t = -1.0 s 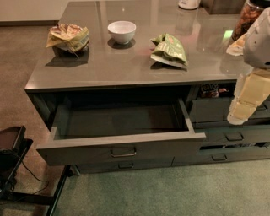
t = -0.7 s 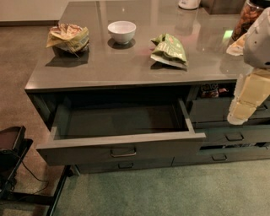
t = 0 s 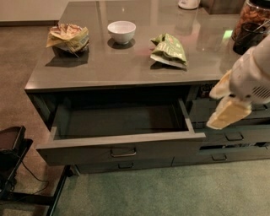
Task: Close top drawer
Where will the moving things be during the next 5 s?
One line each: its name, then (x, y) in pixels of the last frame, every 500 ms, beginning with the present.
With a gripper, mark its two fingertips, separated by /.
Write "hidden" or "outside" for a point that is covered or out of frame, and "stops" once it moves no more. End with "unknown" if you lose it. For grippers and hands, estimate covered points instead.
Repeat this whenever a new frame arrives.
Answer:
gray drawer with metal handle: (121, 130) (121, 130) (121, 130) (121, 130) (121, 130) (121, 130) (121, 130) (121, 130) (121, 128) (120, 124) (120, 119)
robot gripper with yellow fingers: (211, 95)/(209, 125) (194, 130)/(193, 136) (178, 153)/(178, 156) (169, 167)/(170, 170) (169, 165)/(169, 167) (168, 161)/(168, 163) (167, 155)/(167, 157) (166, 149)/(166, 152) (167, 145)/(166, 148) (168, 137)/(167, 140) (166, 130)/(166, 132)

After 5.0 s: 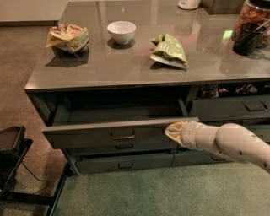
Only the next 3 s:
gray drawer with metal handle: (120, 119) (120, 113) (120, 109) stops
robot gripper with yellow fingers: (166, 130)/(166, 132) (162, 122)/(161, 124) (159, 116)/(159, 118) (159, 113)/(159, 116) (160, 113)/(159, 115) (160, 119)/(160, 122) (161, 133)/(161, 135)

